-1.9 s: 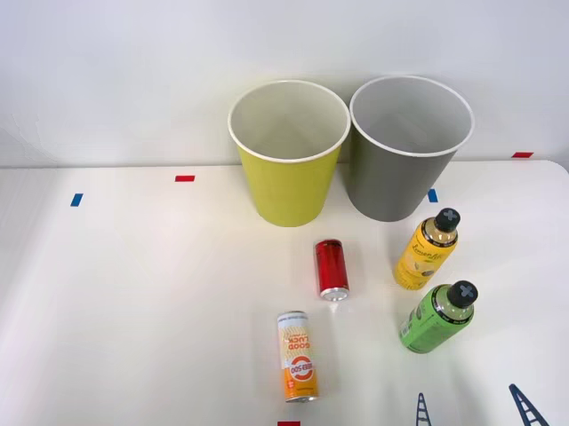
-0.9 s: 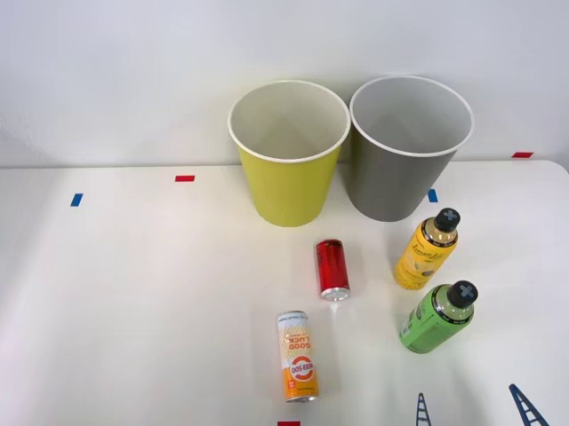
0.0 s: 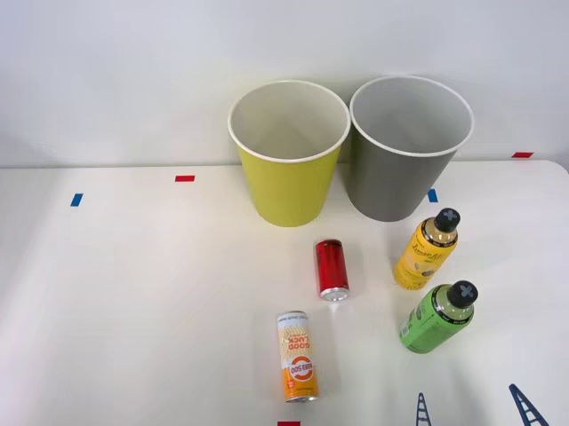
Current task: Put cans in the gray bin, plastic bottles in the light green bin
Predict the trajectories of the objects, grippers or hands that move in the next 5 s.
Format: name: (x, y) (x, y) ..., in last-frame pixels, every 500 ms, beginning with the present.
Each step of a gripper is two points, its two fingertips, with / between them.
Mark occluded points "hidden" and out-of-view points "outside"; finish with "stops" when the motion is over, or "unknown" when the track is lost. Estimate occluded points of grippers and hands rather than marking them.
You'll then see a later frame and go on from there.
robot's right gripper: (425, 398)/(510, 391) (425, 398)/(510, 391) (425, 398)/(510, 391) (425, 398)/(510, 391) (425, 398)/(510, 391) (429, 396)/(511, 394) (431, 383)/(509, 379) (418, 361)/(493, 355) (422, 354)/(497, 354) (413, 324)/(482, 324) (408, 302)/(474, 301)

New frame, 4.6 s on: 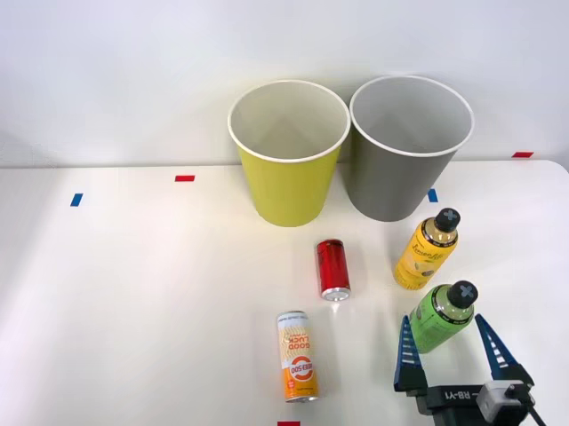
green plastic bottle: (437, 318) (437, 318) (441, 317) (443, 314) (445, 311) (437, 273) (415, 218) (382, 154) (349, 90) (327, 71) (306, 59)
robot's right gripper: (410, 320)/(477, 320) (408, 299)/(475, 298) (414, 297)/(473, 296) (431, 291)/(443, 291) (431, 291)/(443, 290) (422, 264)/(436, 261) (401, 180)/(415, 177) (357, 108)/(370, 104) (332, 66)/(345, 62) (302, 31)/(315, 27) (273, 23)/(285, 20)

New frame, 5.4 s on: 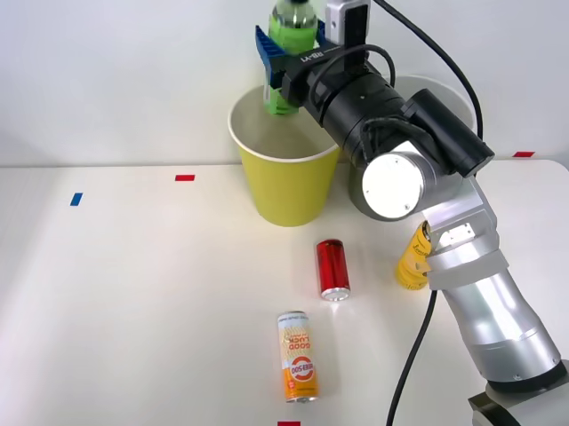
green plastic bottle: (289, 50) (288, 111) (285, 168) (287, 179) (297, 172) (301, 165) (301, 158) (301, 152) stops
robot's right gripper: (262, 28)/(298, 17) (249, 42)/(311, 24) (282, 72)/(347, 56) (338, 108)/(411, 96) (426, 171)/(507, 169) (486, 215)/outside (514, 257)/outside (508, 287)/outside (505, 297)/outside (489, 300)/(565, 312) (470, 315)/(540, 325)

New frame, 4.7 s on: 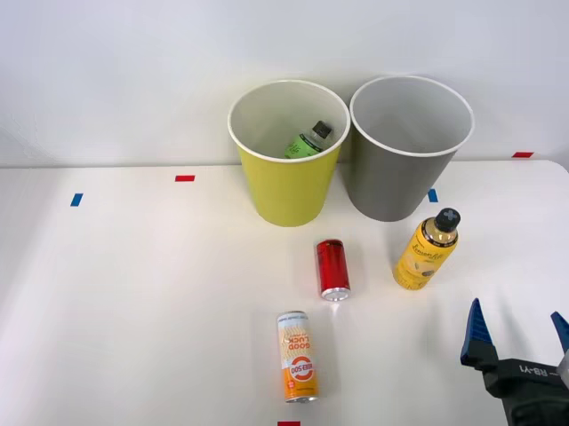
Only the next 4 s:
robot's right gripper: (480, 304)/(552, 317) (459, 329)/(528, 335) (443, 348)/(519, 348) (436, 372)/(515, 373) (439, 382)/(520, 385) (431, 389)/(511, 394) stops

